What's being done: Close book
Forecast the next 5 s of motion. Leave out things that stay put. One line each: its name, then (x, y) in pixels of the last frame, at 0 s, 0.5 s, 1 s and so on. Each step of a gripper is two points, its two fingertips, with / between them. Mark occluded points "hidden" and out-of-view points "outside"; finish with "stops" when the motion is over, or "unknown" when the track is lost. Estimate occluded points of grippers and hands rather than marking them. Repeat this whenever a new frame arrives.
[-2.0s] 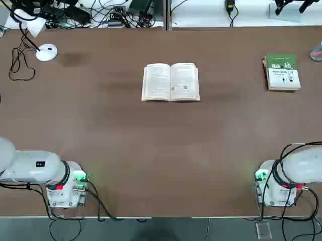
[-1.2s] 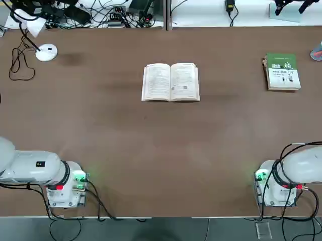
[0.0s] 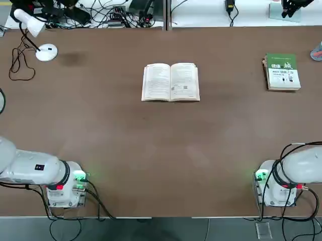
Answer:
left gripper: (52, 11)/(74, 7) (67, 11)/(90, 10) (79, 12)/(102, 12) (80, 13)/(103, 13) (82, 14)/(104, 14) (82, 14)/(105, 15) (83, 14)/(106, 15) (83, 15)/(106, 16) (85, 16)/(107, 17) (86, 17)/(109, 19) (88, 18)/(110, 20)
right gripper: (284, 17)/(290, 17) (277, 19)/(280, 19) (262, 24)/(264, 25) (244, 33)/(246, 34) (227, 41)/(229, 42) (212, 50)/(214, 51) (204, 56)/(206, 58) (196, 62)/(198, 63) (196, 66)/(198, 67) (196, 69)/(198, 70) (195, 72)/(197, 73)

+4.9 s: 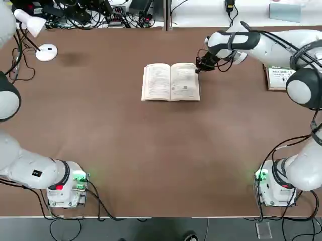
left gripper: (88, 18)/(110, 20) (88, 19)/(110, 22) (89, 21)/(111, 24) (90, 21)/(111, 24) (91, 22)/(112, 25) (92, 23)/(113, 26) (94, 25)/(114, 28) (98, 27)/(118, 31) (102, 30)/(121, 34) (109, 35)/(127, 38) (115, 38)/(132, 42)
right gripper: (196, 72)/(198, 73) (194, 74)/(196, 75) (193, 76)/(195, 77) (192, 77)/(194, 79) (191, 79)/(193, 80) (192, 80)/(193, 81) stops

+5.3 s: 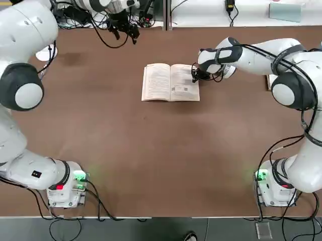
left gripper: (118, 39)/(135, 44) (126, 43)/(141, 49) (133, 47)/(146, 53) (139, 50)/(151, 57) (144, 54)/(156, 61) (147, 58)/(159, 65) (150, 60)/(162, 68) (152, 61)/(162, 69) (154, 62)/(163, 71) (156, 65)/(164, 74) (158, 68)/(164, 76)

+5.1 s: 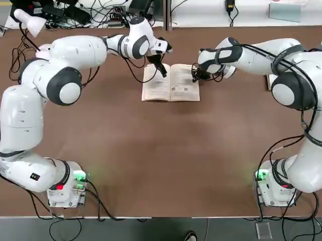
left gripper: (158, 68)/(165, 77) (156, 67)/(164, 75) (156, 63)/(164, 70) (154, 60)/(161, 67) (154, 61)/(161, 67) (155, 62)/(161, 68) (156, 63)/(162, 69) (156, 64)/(162, 70) stops

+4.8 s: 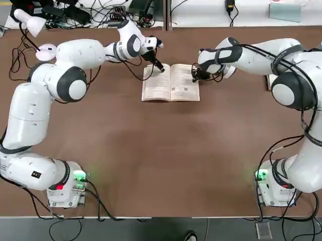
left gripper: (157, 66)/(163, 72) (158, 65)/(165, 70) (159, 64)/(165, 68) (159, 65)/(166, 69) (159, 67)/(166, 71) (159, 68)/(166, 72) (160, 69)/(167, 72) (161, 69)/(168, 71) (162, 70)/(169, 71) (163, 69)/(170, 70) (164, 69)/(171, 69)

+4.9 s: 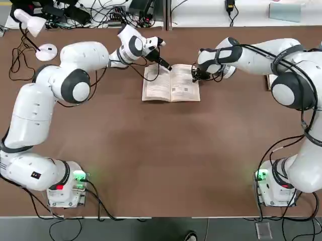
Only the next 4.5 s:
white paperback book with printed pages: (171, 82) (171, 82) (172, 82) (173, 82) (175, 82) (176, 82) stops
left gripper: (164, 69)/(171, 70) (166, 69)/(173, 68) (168, 68)/(174, 67) (170, 67)/(175, 66) (172, 66)/(177, 65) (173, 65)/(177, 63) (174, 64)/(178, 62) stops

